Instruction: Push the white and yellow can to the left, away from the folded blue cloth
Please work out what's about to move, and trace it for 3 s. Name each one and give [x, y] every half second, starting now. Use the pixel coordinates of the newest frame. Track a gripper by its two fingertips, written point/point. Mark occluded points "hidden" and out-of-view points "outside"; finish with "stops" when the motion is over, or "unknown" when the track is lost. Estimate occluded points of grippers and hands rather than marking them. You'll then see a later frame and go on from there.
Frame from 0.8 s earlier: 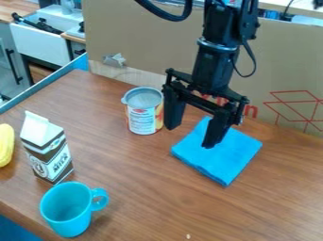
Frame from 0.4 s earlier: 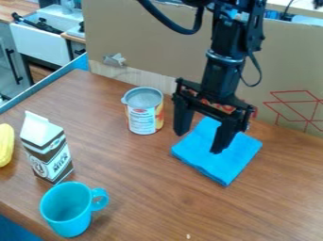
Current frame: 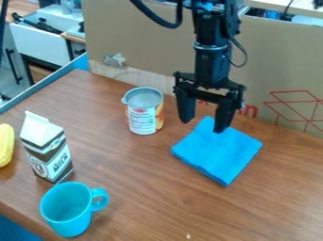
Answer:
white and yellow can: [144, 111] [144, 111] [142, 110] [121, 105] [85, 97] [78, 96] [76, 96]
black robot gripper: [187, 121]/[218, 131] [187, 116]/[215, 128] [171, 110]/[198, 119] [140, 109]/[166, 118] [104, 103]/[129, 112] [93, 103]/[119, 111] [104, 85]/[128, 93]

